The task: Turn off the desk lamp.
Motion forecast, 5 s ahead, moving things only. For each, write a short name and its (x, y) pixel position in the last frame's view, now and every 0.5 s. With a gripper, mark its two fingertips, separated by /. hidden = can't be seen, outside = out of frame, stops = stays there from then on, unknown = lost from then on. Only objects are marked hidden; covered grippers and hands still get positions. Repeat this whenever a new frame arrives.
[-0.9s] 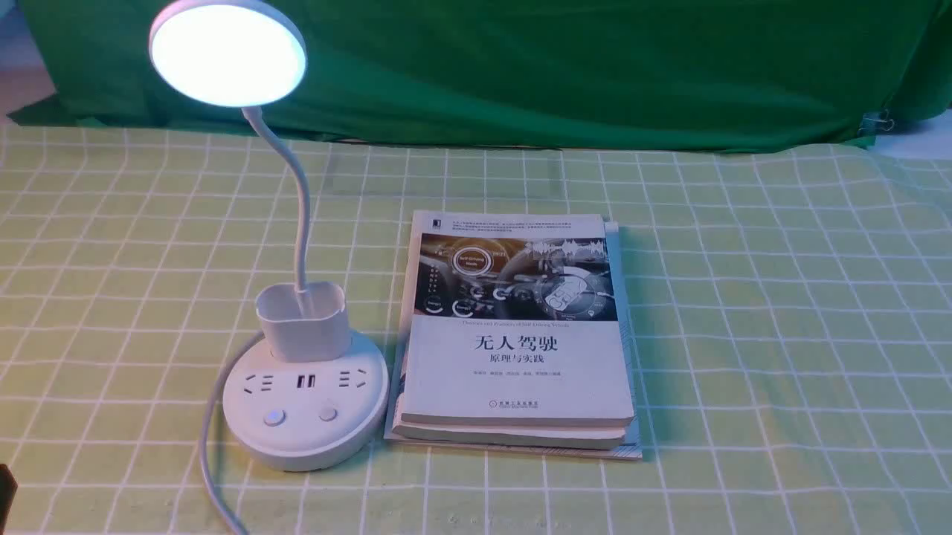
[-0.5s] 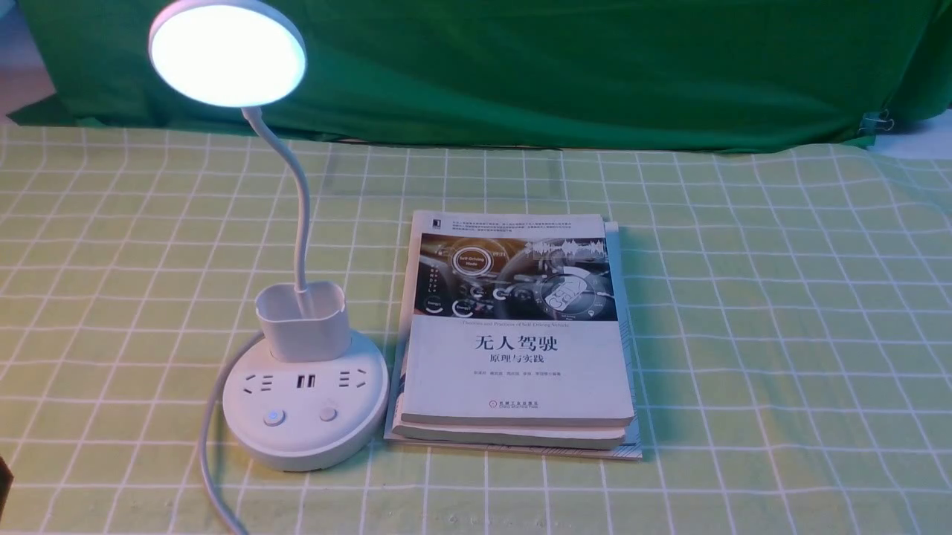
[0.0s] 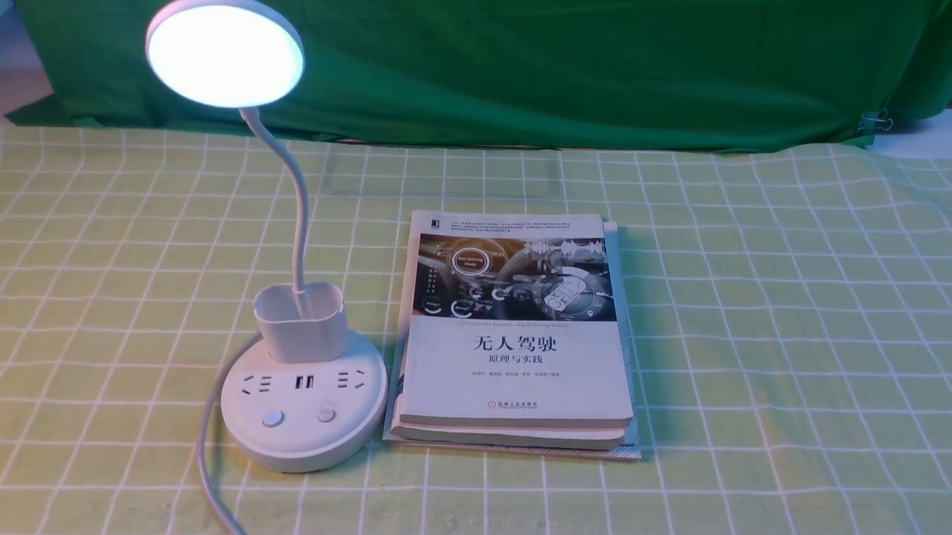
robot's left gripper: outside (132, 436)/(132, 436) (310, 442)/(310, 442) (332, 397)/(332, 397) (338, 402)/(338, 402) (329, 403)/(329, 403) (328, 406)/(328, 406) (326, 399)/(326, 399) (268, 393)/(269, 393) (172, 400)/(173, 400) (142, 399)/(142, 400)

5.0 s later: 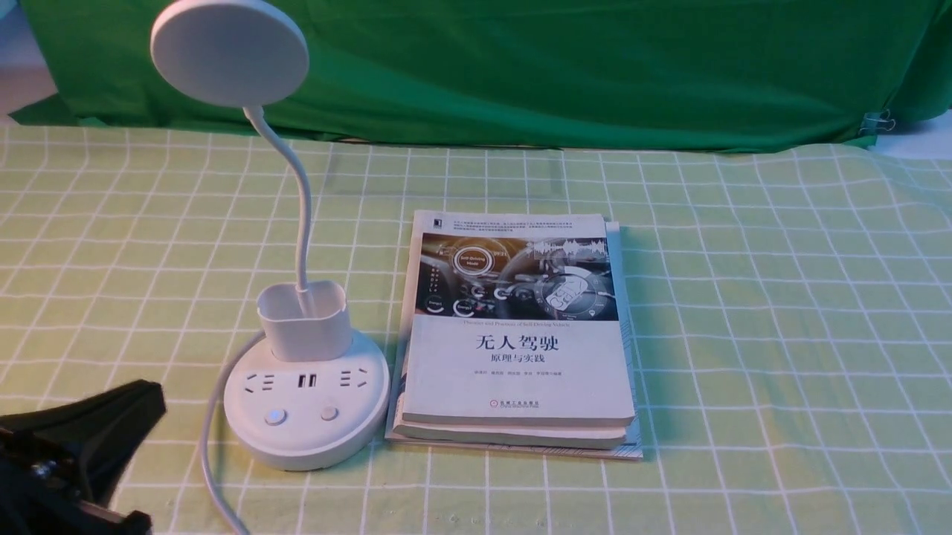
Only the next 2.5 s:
robot's left gripper: (142, 399)/(142, 400) outside outside stops

